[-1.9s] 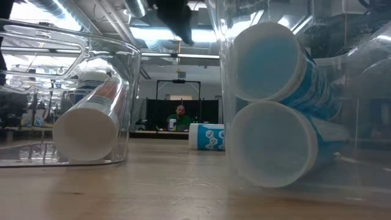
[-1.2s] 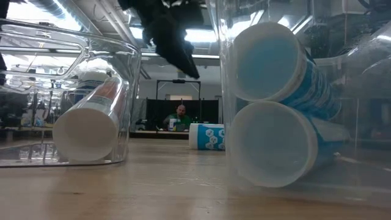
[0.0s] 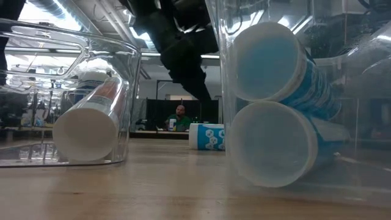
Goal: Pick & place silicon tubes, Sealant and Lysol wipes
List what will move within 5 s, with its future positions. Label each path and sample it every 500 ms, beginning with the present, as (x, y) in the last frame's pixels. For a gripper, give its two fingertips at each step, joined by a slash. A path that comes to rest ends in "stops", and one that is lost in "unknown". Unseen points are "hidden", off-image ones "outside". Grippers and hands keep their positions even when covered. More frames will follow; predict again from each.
blue silicone tube: (246, 137) (246, 137) (246, 137) (246, 137) (245, 137) (241, 137) (232, 136) (226, 134) (221, 132) (216, 130) (213, 132)
robot's left gripper: (211, 106)/(208, 103) (214, 121)/(212, 119) (216, 147)/(214, 151) (212, 149)/(209, 152) (210, 149)/(208, 152) (207, 149)/(206, 151) (205, 146)/(210, 146) (204, 144)/(211, 143) (205, 133)/(212, 132) (192, 139)/(193, 139) (173, 144)/(172, 145)

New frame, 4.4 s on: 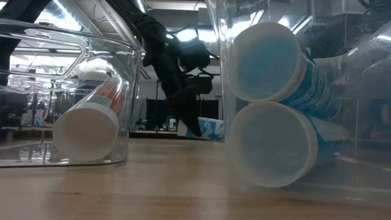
blue silicone tube: (216, 130) (214, 132) (211, 133) (209, 135) (209, 135) (209, 134) (209, 134) (208, 134) (210, 131) (215, 115) (220, 84)
robot's left gripper: (196, 137)/(199, 136) (173, 144)/(171, 145) (177, 142)/(173, 144) (197, 119)/(198, 124) (207, 133)/(208, 139) (204, 140)/(204, 146) (204, 143)/(202, 146) (204, 143)/(205, 145) (204, 143)/(207, 144) (214, 126)/(217, 126) (224, 90)/(230, 86)

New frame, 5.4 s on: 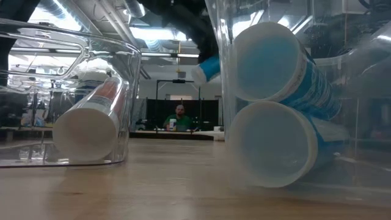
blue silicone tube: (225, 60) hidden hidden hidden hidden hidden hidden hidden (293, 1) (292, 8) (292, 18)
robot's left gripper: (235, 65)/(240, 58) (256, 31)/(260, 18) outside outside outside outside outside outside outside (280, 36)/(315, 10) (284, 55)/(323, 29)

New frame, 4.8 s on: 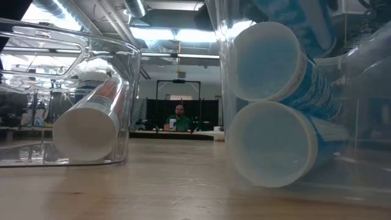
blue silicone tube: (292, 13) (291, 26) (289, 30) (327, 40) (333, 42) (333, 43) (334, 43) (330, 45) (310, 52) (290, 59) (266, 68)
blue silicone tube: (287, 73) (278, 73) (270, 77) (265, 73) (269, 73) (269, 73) (269, 73) (267, 74) (254, 79) (241, 83) (226, 89)
blue silicone tube: (289, 144) (283, 143) (279, 142) (276, 141) (279, 141) (279, 141) (279, 141) (276, 141) (263, 140) (250, 139) (234, 138)
translucent plastic box: (312, 98) (307, 97) (304, 94) (302, 94) (305, 95) (306, 95) (306, 95) (304, 95) (295, 92) (285, 89) (269, 88)
robot's left gripper: (285, 43)/(324, 15) (282, 66)/(319, 43) (273, 72)/(319, 46) (273, 73)/(322, 44) (279, 69)/(329, 38) (322, 22)/outside outside (281, 20)/(293, 1) (255, 55)/(256, 55) (244, 83)/(244, 83) (220, 95)/(220, 95)

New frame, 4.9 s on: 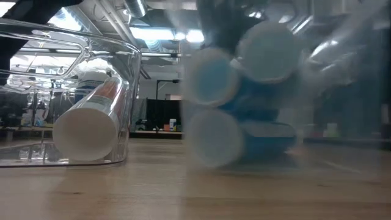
blue silicone tube: (274, 65) (237, 81) (206, 94) (187, 100) (170, 105) (165, 106) stops
blue silicone tube: (231, 87) (206, 98) (184, 107) (169, 111) (156, 113) (153, 114) stops
blue silicone tube: (239, 139) (214, 136) (191, 134) (173, 133) (158, 132) (154, 132) stops
translucent plastic box: (278, 87) (232, 93) (195, 99) (176, 104) (161, 108) (158, 109) stops
robot's left gripper: (227, 93)/(227, 93) (206, 98)/(206, 98) (185, 100)/(185, 100) (164, 100)/(164, 100) (154, 101)/(154, 101) (160, 96)/(160, 96) (200, 70)/(200, 70) (224, 41)/(224, 40) outside (45, 30)/(45, 30) (61, 105)/(61, 105)

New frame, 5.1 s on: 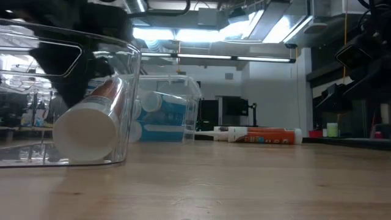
clear bin with handle: (66, 97) (147, 102) (173, 110) (210, 112) (225, 112) stops
orange sealant tube: (93, 119) (178, 119) (199, 117) (224, 116) (235, 116) stops
robot's left gripper: (75, 109)/(75, 109) (137, 123)/(137, 123) (248, 102)/(248, 102) (312, 72)/(312, 72) (288, 7)/(288, 7) (211, 29)/(211, 29) (152, 54)/(152, 54) (125, 63)/(125, 62) (116, 58)/(116, 58) (106, 53)/(106, 53) (98, 47)/(98, 47)

